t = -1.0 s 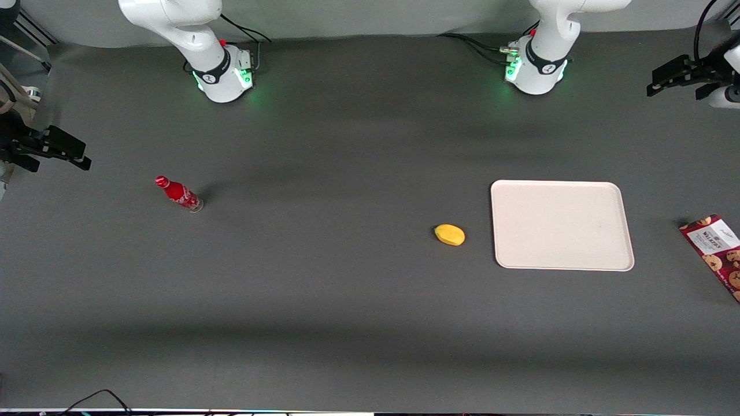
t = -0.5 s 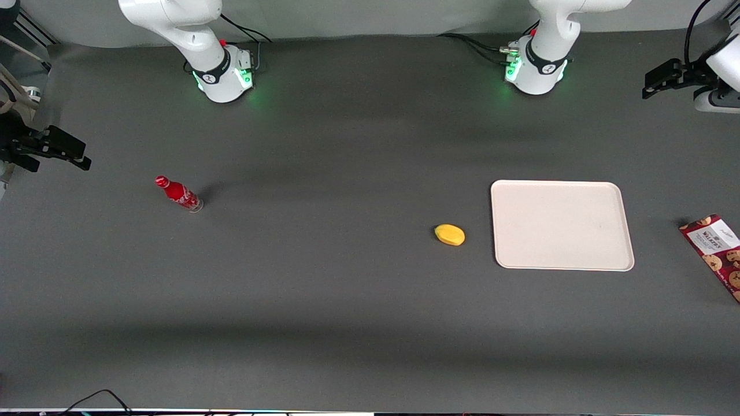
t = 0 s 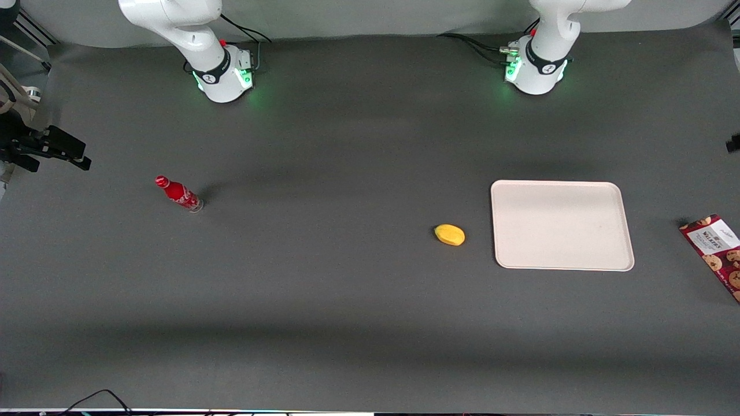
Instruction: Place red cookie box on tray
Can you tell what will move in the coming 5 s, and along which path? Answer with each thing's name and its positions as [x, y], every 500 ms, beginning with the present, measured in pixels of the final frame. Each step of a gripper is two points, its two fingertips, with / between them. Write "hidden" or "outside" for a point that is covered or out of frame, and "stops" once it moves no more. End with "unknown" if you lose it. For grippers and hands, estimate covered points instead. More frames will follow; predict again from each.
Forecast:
red cookie box: [726, 259] [726, 259] [726, 259] [726, 259] [733, 256] [739, 247] [739, 238] [739, 212] [739, 196] [733, 210] [687, 222]
right gripper: [727, 148]/[733, 138] [733, 242]/[733, 237] [720, 264]/[720, 259] [712, 261]/[715, 257] outside outside outside outside outside outside [683, 229]/[686, 224]

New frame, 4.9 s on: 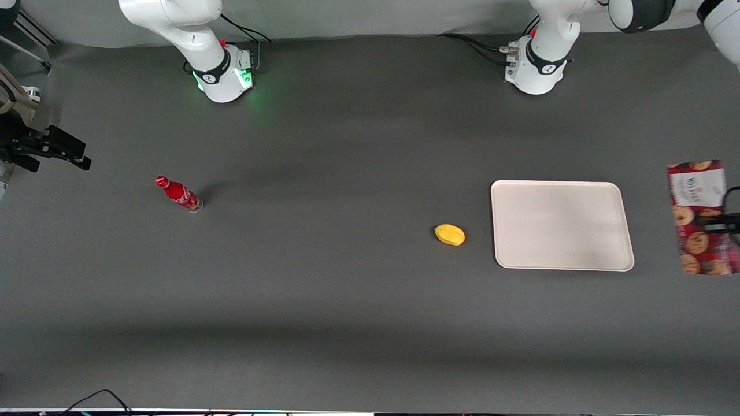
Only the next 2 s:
red cookie box: [702, 218] [632, 234] [626, 230] [621, 225] [616, 222]
right gripper: [697, 226]/[701, 221] [631, 239]/[633, 234] [648, 201]/[652, 194] [664, 163]/[672, 153] [676, 135]/[686, 124]

